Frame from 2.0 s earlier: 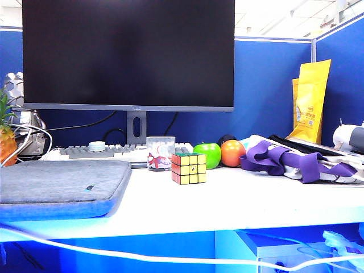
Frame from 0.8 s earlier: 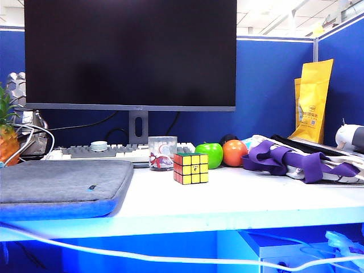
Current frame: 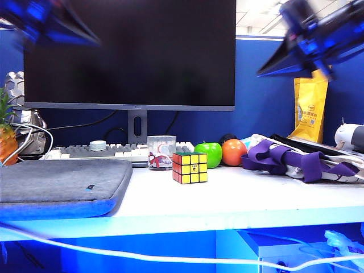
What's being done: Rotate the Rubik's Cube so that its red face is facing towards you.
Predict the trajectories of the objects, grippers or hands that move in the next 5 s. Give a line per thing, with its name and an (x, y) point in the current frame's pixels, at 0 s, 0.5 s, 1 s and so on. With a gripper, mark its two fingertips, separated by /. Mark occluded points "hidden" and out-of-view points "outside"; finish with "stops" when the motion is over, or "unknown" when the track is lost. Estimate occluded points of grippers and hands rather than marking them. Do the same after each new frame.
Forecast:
robot's left gripper: (100, 47)/(101, 47) (127, 80)/(127, 80) (134, 91)/(134, 90) (170, 128)/(170, 128) (174, 142)/(175, 142) (172, 158)/(172, 158) (182, 151)/(183, 151) (170, 163)/(170, 163) (173, 170)/(173, 170) (171, 174)/(171, 174) (182, 159)/(182, 159)
robot's right gripper: (260, 72)/(260, 72) (251, 99)/(251, 99) (270, 123)/(270, 123) (251, 145)/(251, 145) (209, 137)/(209, 137) (211, 150)/(211, 150) (209, 158)/(209, 158) (204, 159)/(204, 159) (204, 160)/(204, 160) (204, 161)/(204, 161) (203, 164)/(203, 164)

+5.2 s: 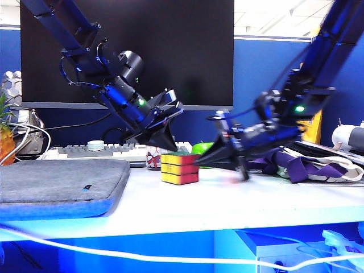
robot's left gripper: (183, 154)/(183, 154) (184, 153)/(184, 153) (180, 155)/(180, 155) (189, 150)/(189, 150) (192, 144)/(192, 144) (150, 117)/(150, 117) (129, 146)/(129, 146) (80, 34)/(80, 34) (10, 29)/(10, 29) (21, 74)/(21, 74) (25, 63)/(25, 63)
robot's right gripper: (195, 164)/(195, 164) (181, 164)/(181, 164) (181, 164)/(181, 164) (175, 158)/(175, 158) (175, 156)/(175, 156) (198, 131)/(198, 131) (220, 153)/(220, 153) (249, 48)/(249, 48) (286, 26)/(286, 26) (281, 108)/(281, 108) (290, 126)/(290, 126)

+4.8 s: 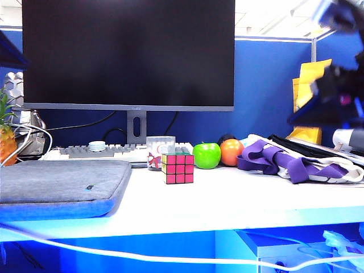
robot's left gripper: (26, 63)/(26, 63) (25, 63)/(25, 63) (2, 50)/(2, 50) outside outside outside outside outside outside outside outside
robot's right gripper: (291, 122)/(291, 122) (290, 126)/(290, 126) (308, 134)/(308, 134) outside outside outside outside outside outside outside outside

